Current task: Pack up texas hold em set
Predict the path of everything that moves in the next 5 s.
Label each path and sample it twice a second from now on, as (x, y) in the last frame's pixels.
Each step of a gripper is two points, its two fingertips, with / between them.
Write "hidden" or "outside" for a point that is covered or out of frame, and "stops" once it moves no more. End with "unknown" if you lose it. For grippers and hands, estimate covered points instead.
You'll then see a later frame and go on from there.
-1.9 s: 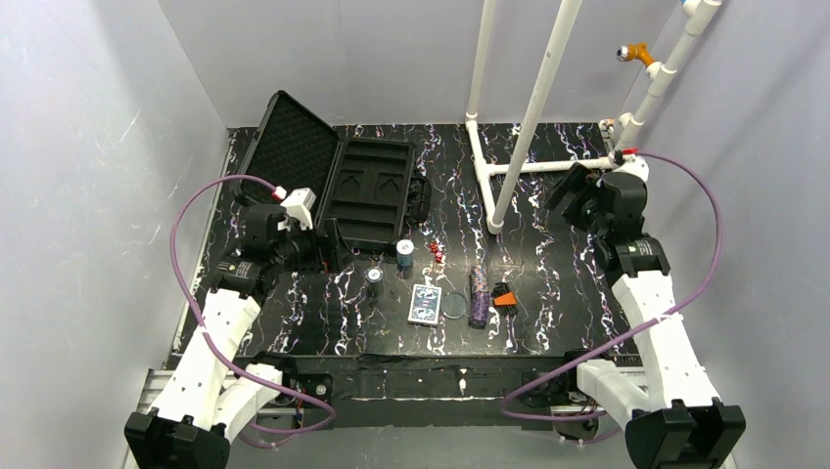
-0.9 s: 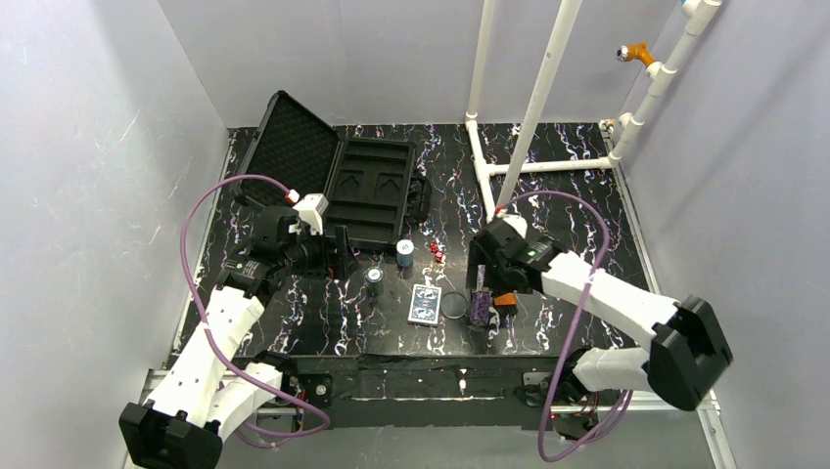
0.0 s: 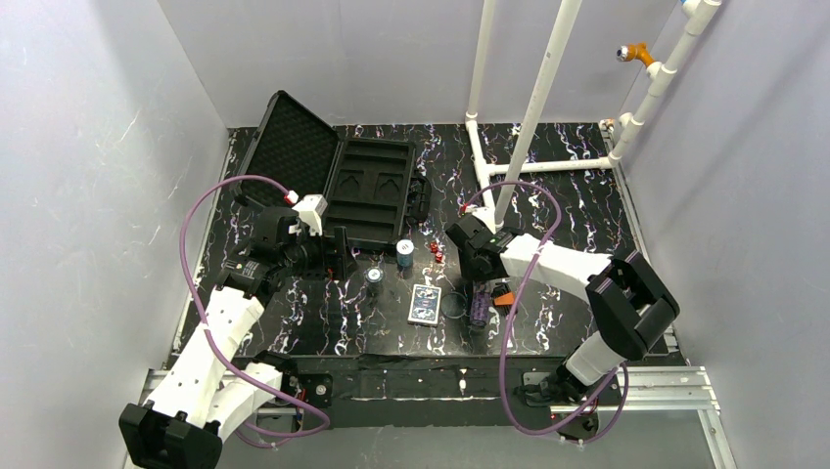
robot's left gripper: (330, 262)/(361, 266) (330, 262)/(360, 266) (330, 262)/(360, 266) (323, 258)/(355, 262) (315, 254)/(348, 258) (293, 263)/(328, 263) (284, 270)/(320, 267) stops
robot's right gripper: (472, 275)/(493, 273) (472, 277)/(490, 275) (464, 271)/(481, 267) (443, 246)/(459, 238) (424, 229)/(438, 218) (389, 220)/(398, 205) (357, 212)/(363, 197) (349, 235)/(352, 219) (345, 233)/(347, 217) (337, 232)/(339, 215) (330, 227)/(333, 211)

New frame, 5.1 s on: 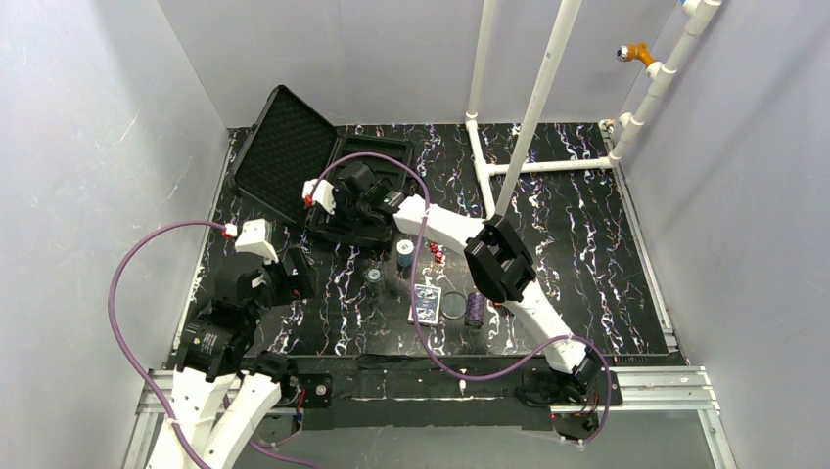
robot's left gripper: (283, 271)/(320, 268) (283, 271)/(320, 268) (283, 271)/(319, 268) (283, 271)/(319, 268) (283, 271)/(319, 268) (283, 271)/(319, 268) (283, 271)/(319, 268) (284, 271)/(320, 269) (285, 271)/(321, 269) (293, 273)/(329, 271) (321, 279)/(353, 276)
robot's right gripper: (331, 227)/(333, 212) (327, 225)/(331, 209) (318, 224)/(331, 196) (358, 172)/(386, 157) (400, 191)/(427, 188) (390, 197)/(412, 196) (391, 196)/(407, 196) (395, 203)/(407, 203) (399, 209)/(416, 209) (394, 208)/(425, 201) (420, 220)/(454, 212)

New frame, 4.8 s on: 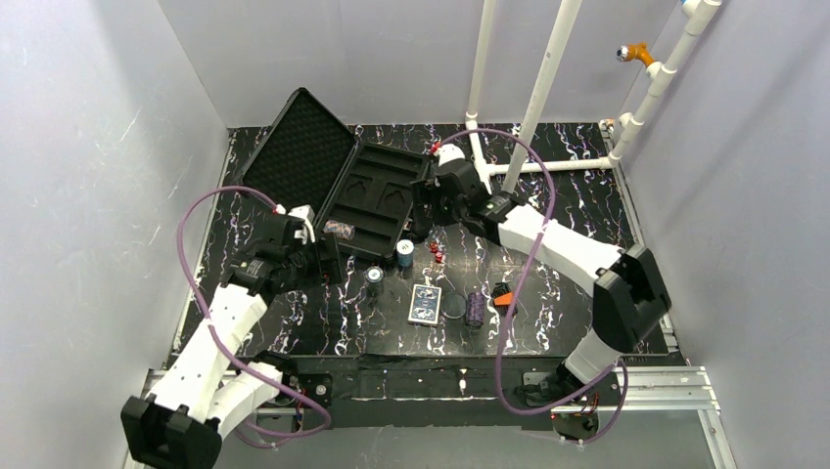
robot's left gripper: (317, 279)/(349, 275) (342, 279)/(372, 279) (354, 276)/(382, 279) (361, 274)/(386, 279) (369, 277)/(384, 281) (369, 280)/(382, 284) (369, 267)/(383, 271) (379, 263)/(391, 266) stops
robot's right gripper: (415, 215)/(450, 207) (427, 233)/(461, 224) (427, 235)/(461, 226) (429, 240)/(463, 230) (429, 240)/(463, 230) (429, 245)/(462, 232) (418, 263)/(441, 237) (396, 296)/(404, 257) (381, 305)/(385, 268) (378, 289)/(381, 268) (377, 289)/(381, 269)

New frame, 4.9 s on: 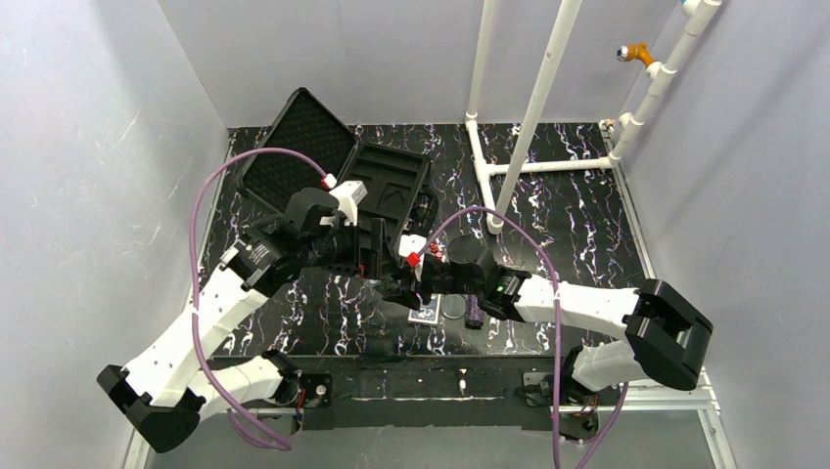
green chip stack: (384, 284) (383, 284) hidden hidden hidden hidden hidden hidden (371, 238) stops
robot's left gripper: (367, 259)/(400, 267) (328, 255)/(366, 265) (304, 274)/(343, 285) (291, 268)/(333, 275) (256, 275)/(299, 270) (256, 274)/(299, 268) (258, 273)/(301, 267) stops
robot's right gripper: (382, 297)/(385, 278) (383, 299)/(387, 280) (375, 280)/(381, 262) (377, 247)/(385, 231) (371, 245)/(377, 231) (373, 245)/(378, 230) (371, 245)/(377, 230) (367, 245)/(374, 230) (348, 243)/(360, 223) (372, 232)/(376, 228) (380, 233)/(380, 233)

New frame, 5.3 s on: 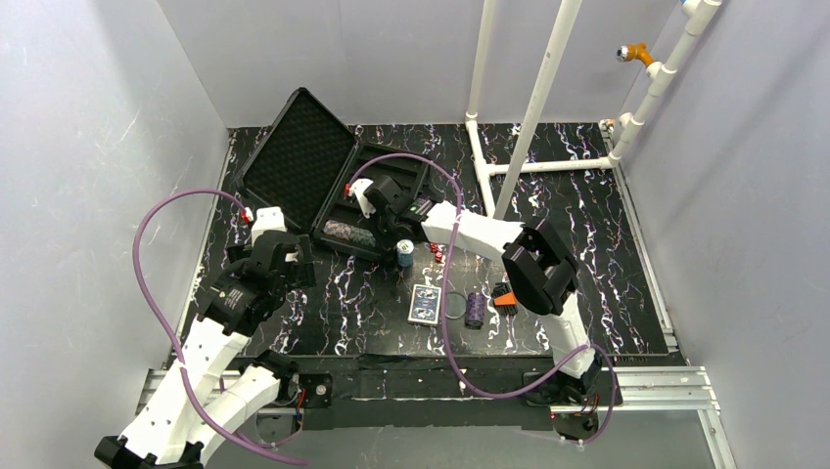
robot's left gripper: (264, 271)/(306, 267) (264, 271)/(306, 267) (265, 271)/(307, 267) (266, 271)/(308, 268) (279, 270)/(320, 271) (317, 271)/(351, 277) (346, 285)/(376, 293) (365, 286)/(393, 295) (385, 261)/(412, 270) (396, 252)/(417, 260) (396, 250)/(414, 258)
robot's right gripper: (379, 241)/(379, 241) (378, 246)/(378, 246) (375, 246)/(376, 246) (373, 243)/(377, 238) (390, 223)/(410, 206) (428, 234)/(460, 216) (438, 239)/(473, 224) (441, 241)/(476, 226) (452, 233)/(489, 220) (459, 234)/(497, 221) (459, 237)/(497, 225)

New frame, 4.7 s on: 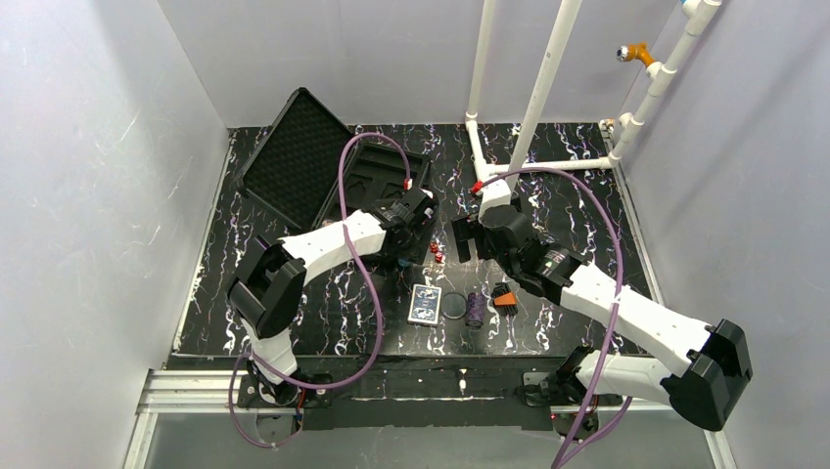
blue chip stack: (405, 254) (405, 254) (405, 254) (405, 254) (405, 254) (407, 248) (407, 246) (408, 246) (408, 245) (405, 243) (397, 239)
robot's left gripper: (396, 251)/(417, 259) (396, 250)/(414, 257) (398, 246)/(414, 254) (399, 247)/(412, 252) (396, 245)/(417, 254) (403, 230)/(424, 238) (402, 235)/(420, 242) (404, 235)/(417, 240) (405, 235)/(417, 240) (405, 229)/(417, 233) (387, 214)/(401, 217)
robot's right gripper: (459, 236)/(497, 224) (459, 238)/(497, 225) (457, 238)/(494, 225) (456, 238)/(493, 225) (456, 238)/(493, 225) (456, 238)/(494, 224) (457, 237)/(494, 224) (456, 238)/(493, 225) (455, 239)/(492, 226) (459, 236)/(496, 223) (436, 241)/(465, 215)

